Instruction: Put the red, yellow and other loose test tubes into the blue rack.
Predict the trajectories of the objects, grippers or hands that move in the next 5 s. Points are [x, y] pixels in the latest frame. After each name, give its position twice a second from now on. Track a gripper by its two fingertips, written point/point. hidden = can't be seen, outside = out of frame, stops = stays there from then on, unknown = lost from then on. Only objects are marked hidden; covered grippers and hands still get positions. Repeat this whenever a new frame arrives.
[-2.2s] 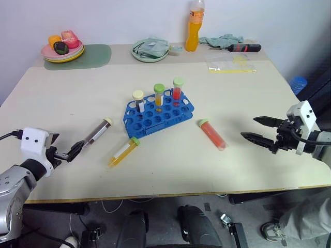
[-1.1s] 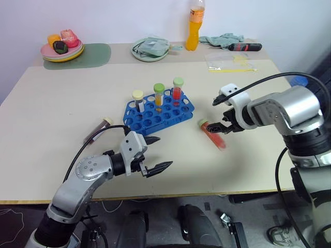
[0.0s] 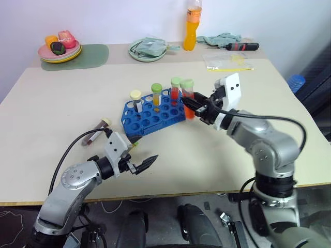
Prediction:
red test tube with light green cap: [188, 100] [182, 94] [184, 94] [184, 98] [184, 103] [184, 103] [184, 103] [185, 103] [187, 103] stops
yellow test tube with green cap: [123, 152] [123, 152] [123, 152] [123, 152] [123, 152] [123, 152] [127, 151] [138, 143] [152, 125] [166, 107] [172, 102]
left gripper: [143, 136]/[158, 155] [143, 129]/[159, 147] [142, 128]/[158, 146] [129, 128]/[145, 146] [111, 130]/[127, 147] [115, 142]/[127, 159] [123, 144]/[133, 157] [136, 137]/[143, 145] [149, 120]/[157, 126] [162, 104]/[171, 108] [166, 100]/[176, 103]
right gripper: [193, 92]/[180, 98] [188, 88]/[176, 90] [190, 87]/[179, 88] [190, 83]/[176, 92] [186, 86]/[172, 108] [170, 119]/[165, 148] [168, 125]/[164, 154] [170, 124]/[164, 152] [177, 124]/[170, 149] [185, 123]/[175, 145] [188, 123]/[177, 144]

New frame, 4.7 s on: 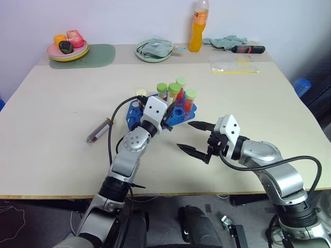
yellow test tube with green cap: [171, 101] [172, 103] [170, 108] [171, 111] [171, 111] [169, 111] [170, 111] stops
dark brown test tube with cream cap: [100, 131] [100, 131] [100, 131] hidden [100, 131] [99, 131] [120, 122] [141, 113] [156, 105] [153, 109] [153, 111]
left gripper: [165, 99]/[175, 102] [167, 100]/[177, 104] [163, 98]/[180, 109] [121, 91]/[141, 108] [84, 101]/[97, 131] [95, 126]/[106, 135] [116, 117]/[127, 125] [137, 108]/[149, 115] [151, 101]/[163, 106] [147, 105]/[159, 110] [147, 108]/[159, 112]
right gripper: [187, 123]/[176, 144] [188, 123]/[177, 143] [188, 122]/[177, 143] [189, 121]/[178, 143] [186, 118]/[175, 140] [191, 132]/[183, 154] [192, 130]/[182, 152] [193, 129]/[182, 149] [194, 128]/[182, 147] stops

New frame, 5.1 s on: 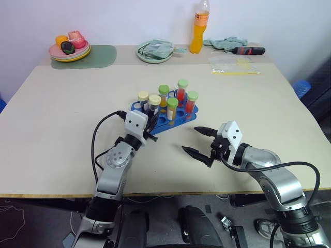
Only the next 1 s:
left gripper: [147, 109]/[159, 113] [124, 118]/[140, 127] [95, 129]/[115, 145]
right gripper: [193, 128]/[181, 146] [214, 124]/[202, 142] [240, 119]/[228, 137]

